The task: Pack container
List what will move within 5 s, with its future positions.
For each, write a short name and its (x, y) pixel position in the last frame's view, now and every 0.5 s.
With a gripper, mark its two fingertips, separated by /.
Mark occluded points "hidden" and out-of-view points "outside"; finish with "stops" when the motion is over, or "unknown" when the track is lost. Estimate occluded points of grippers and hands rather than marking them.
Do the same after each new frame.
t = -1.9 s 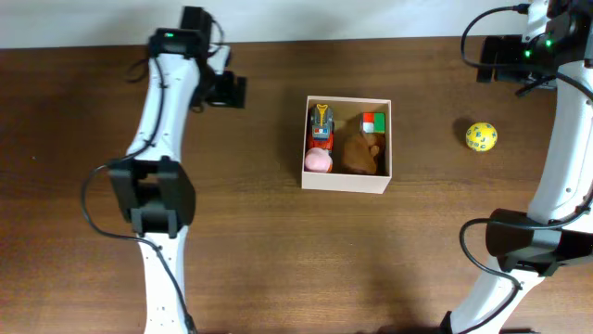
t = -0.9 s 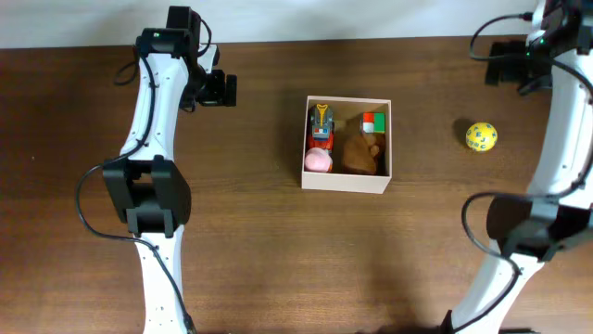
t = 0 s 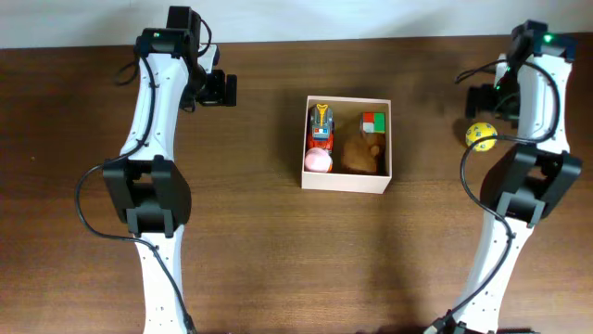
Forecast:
yellow ball with blue markings: (481, 136) (481, 136) (482, 132) (481, 104) (427, 72) (399, 91) (370, 109) (347, 124) stops
robot's right gripper: (468, 121)/(510, 127) (459, 141)/(490, 147) (465, 141)/(484, 145) (481, 101)/(500, 104) (392, 71)/(410, 70) (341, 86)/(360, 81) (338, 111)/(362, 106) (336, 110)/(367, 103) (354, 101)/(395, 93) (436, 60)/(485, 62) (435, 60)/(484, 62)

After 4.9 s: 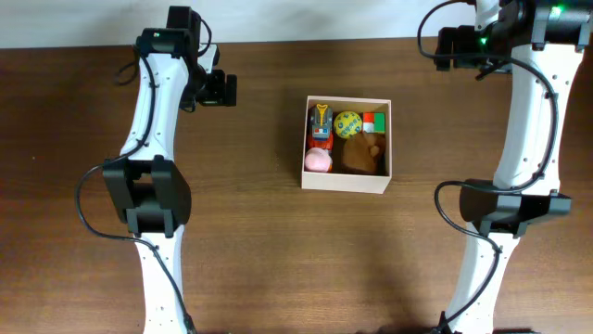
robot's right gripper: (435, 60)/(484, 62) (435, 60)/(484, 62) (446, 20)/(498, 18) outside (476, 85)/(548, 74) (441, 170)/(500, 161) (427, 196)/(480, 187) (422, 205)/(473, 197) stops

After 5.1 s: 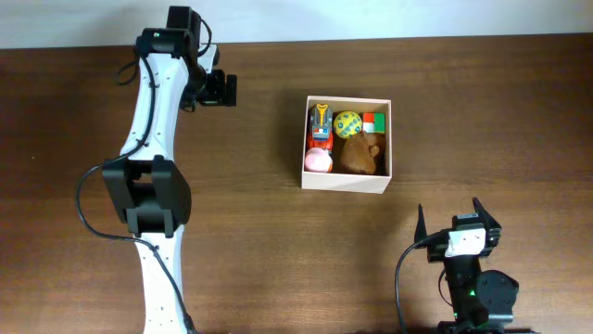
robot's left gripper: (194, 105)/(234, 103) (194, 105)/(234, 103) (194, 105)/(234, 103) (194, 105)/(234, 103) (187, 85)/(227, 85) (116, 15)/(179, 22) (89, 49)/(162, 58) (108, 112)/(175, 119) (137, 164)/(193, 166) (140, 191)/(195, 193) (149, 200)/(201, 202)

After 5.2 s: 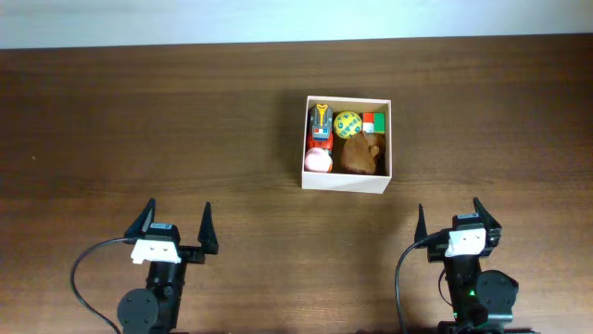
robot's left gripper: (150, 201)/(202, 202) (151, 206)/(202, 207) (133, 213)/(185, 206) stops

